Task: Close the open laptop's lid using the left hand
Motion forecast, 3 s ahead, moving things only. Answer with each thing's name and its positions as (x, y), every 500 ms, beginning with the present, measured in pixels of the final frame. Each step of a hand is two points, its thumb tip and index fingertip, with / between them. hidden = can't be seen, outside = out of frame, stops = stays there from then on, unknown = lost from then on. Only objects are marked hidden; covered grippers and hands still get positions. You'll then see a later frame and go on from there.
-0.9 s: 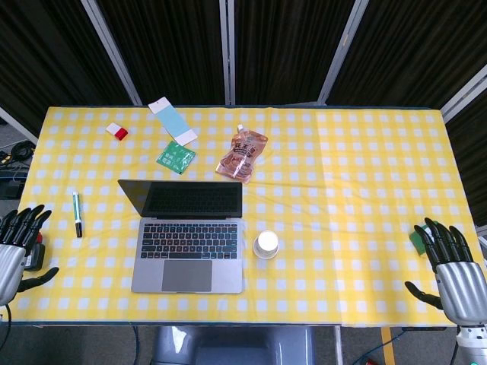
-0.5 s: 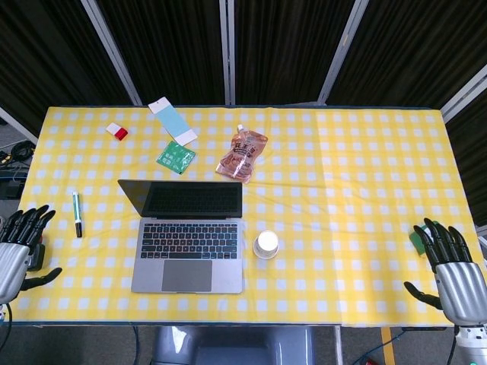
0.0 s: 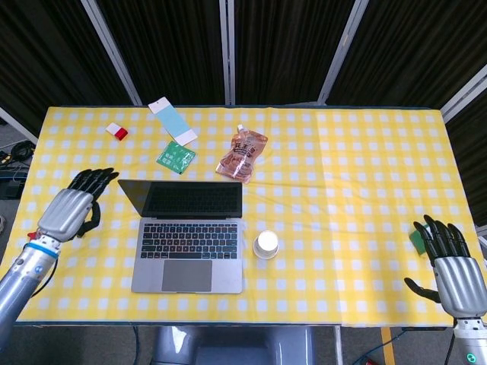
gray laptop: (187, 236) (187, 236) (188, 248) (189, 258) stops
left robot hand: (96, 203)/(119, 173) (145, 207)/(174, 165) (151, 216)/(179, 191) (151, 240)/(182, 224) (157, 266)/(187, 252) (166, 278)/(193, 268) (167, 268)/(192, 255)

